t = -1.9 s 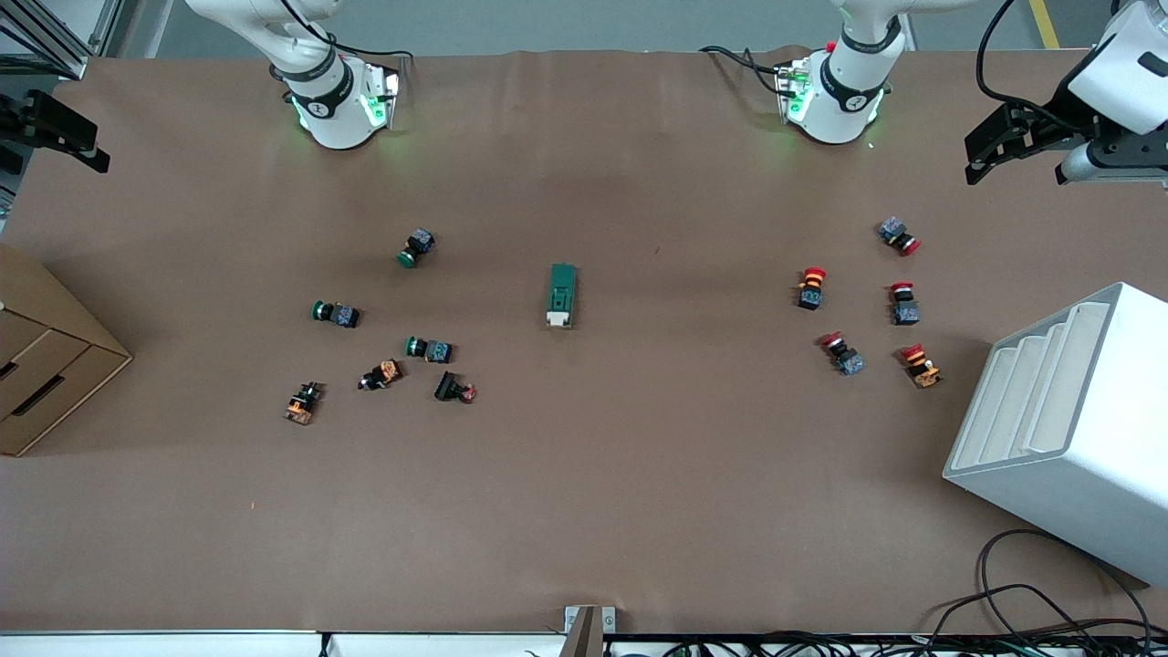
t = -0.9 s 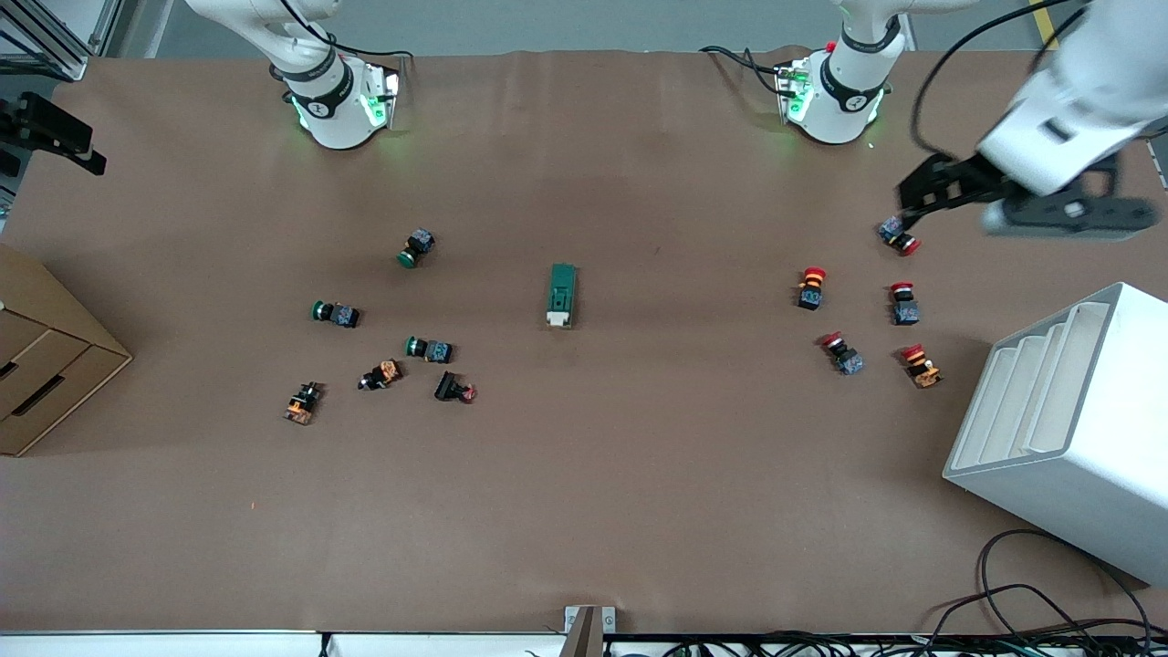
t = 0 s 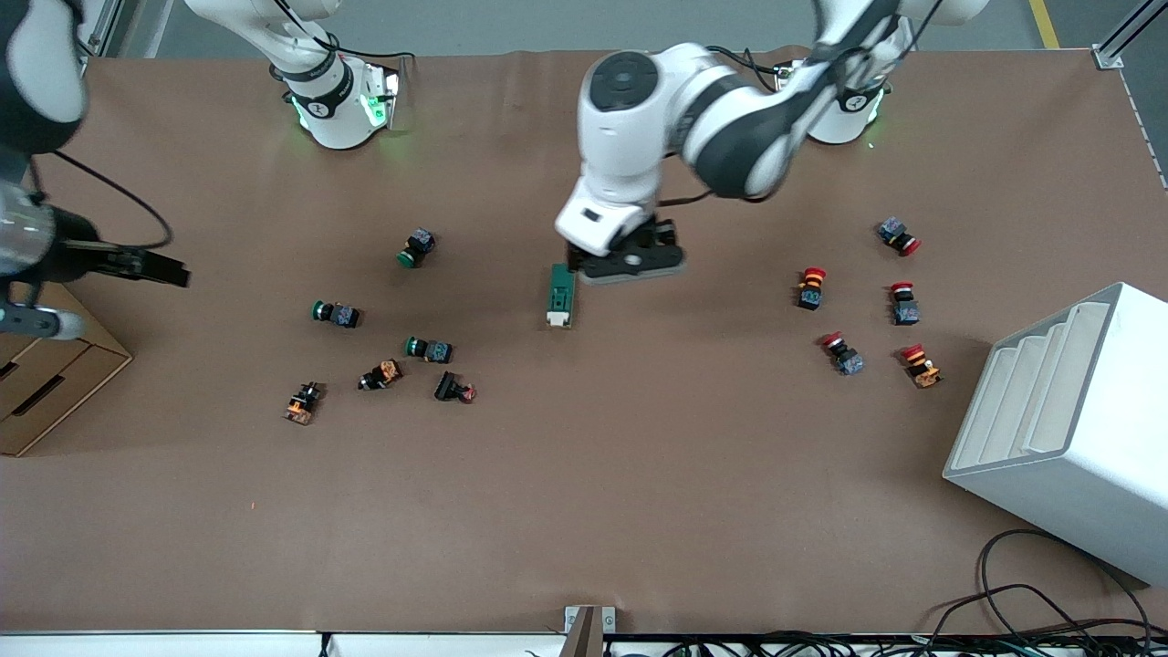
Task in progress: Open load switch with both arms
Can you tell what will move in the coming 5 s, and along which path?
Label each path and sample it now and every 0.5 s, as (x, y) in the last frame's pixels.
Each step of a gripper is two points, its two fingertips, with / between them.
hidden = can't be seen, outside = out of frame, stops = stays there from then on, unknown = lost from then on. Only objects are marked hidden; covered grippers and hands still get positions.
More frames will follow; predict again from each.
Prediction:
robot's left gripper: (592, 280)/(650, 271) (558, 291)/(609, 288) (549, 289)/(596, 289) (535, 286)/(579, 289) (537, 288)/(581, 291) stops
robot's right gripper: (119, 269)/(186, 279) (300, 269)/(347, 309) (378, 279)/(417, 322) (430, 279)/(460, 326) (498, 280)/(513, 329) (539, 293)/(543, 340) (553, 287)/(557, 333) (556, 275)/(562, 321) (550, 271)/(557, 318) (549, 255)/(558, 302) (549, 250)/(557, 297)

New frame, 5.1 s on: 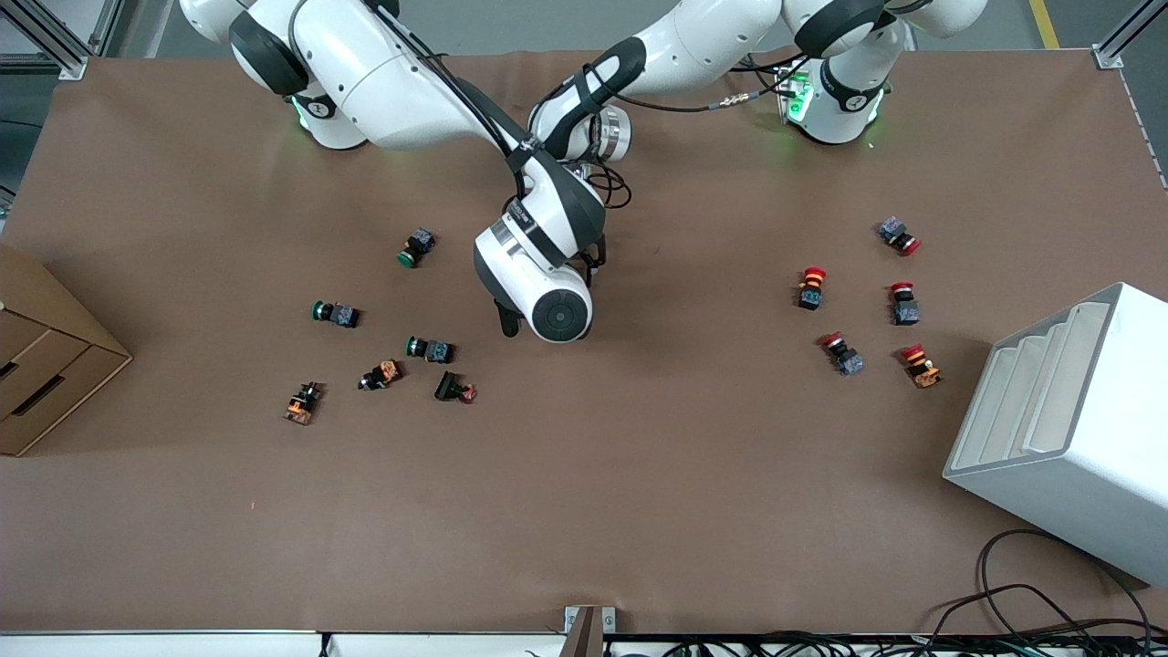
robot's right gripper: (549, 249)/(557, 295) (549, 244)/(559, 290) (552, 238)/(562, 284) (552, 237)/(562, 282) (553, 234)/(563, 279) (553, 233)/(563, 278) (552, 233)/(563, 278) (502, 266)/(528, 309) (358, 299)/(412, 330) (112, 306)/(182, 306) (58, 281)/(131, 284)

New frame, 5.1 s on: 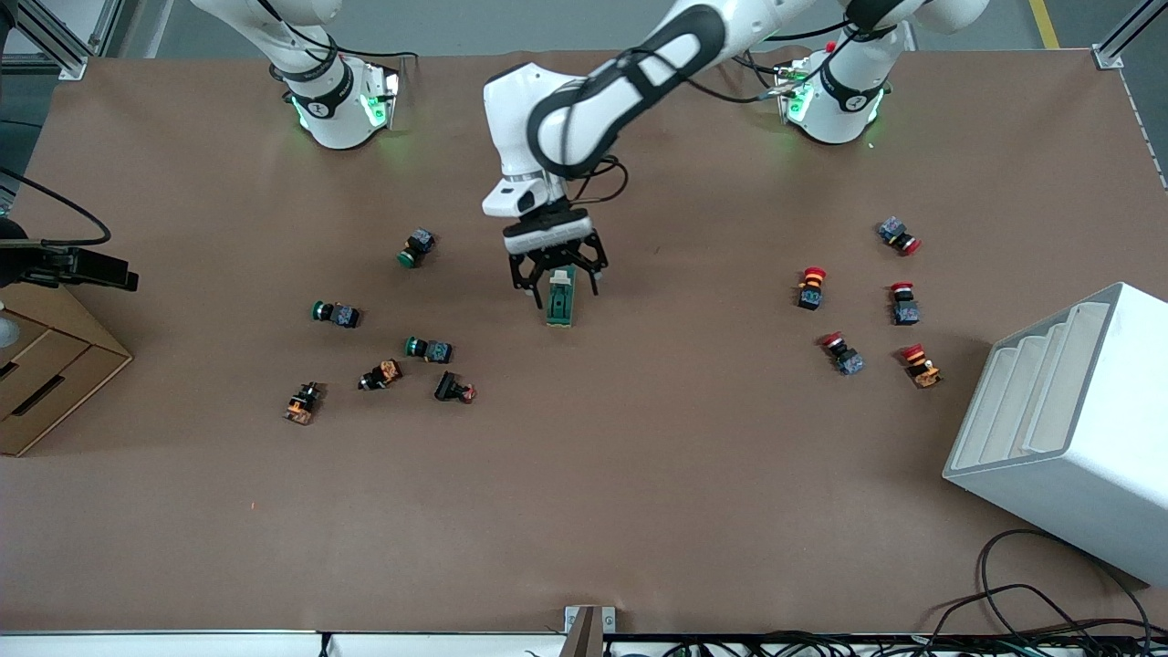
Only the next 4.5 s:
robot's left gripper: (545, 308)/(596, 295) (665, 367)/(727, 345) (849, 366)/(918, 339) (983, 309)/(1063, 294) (1048, 251)/(1137, 245) (1022, 203)/(1107, 201) (994, 188)/(1075, 189) (965, 190)/(1047, 194) (960, 190)/(1040, 189) (960, 191)/(1040, 186)
robot's right gripper: (60, 280)/(134, 283) (82, 255)/(154, 255) (89, 254)/(162, 252) (70, 213)/(145, 211) (33, 162)/(114, 160) (40, 166)/(120, 164) stops

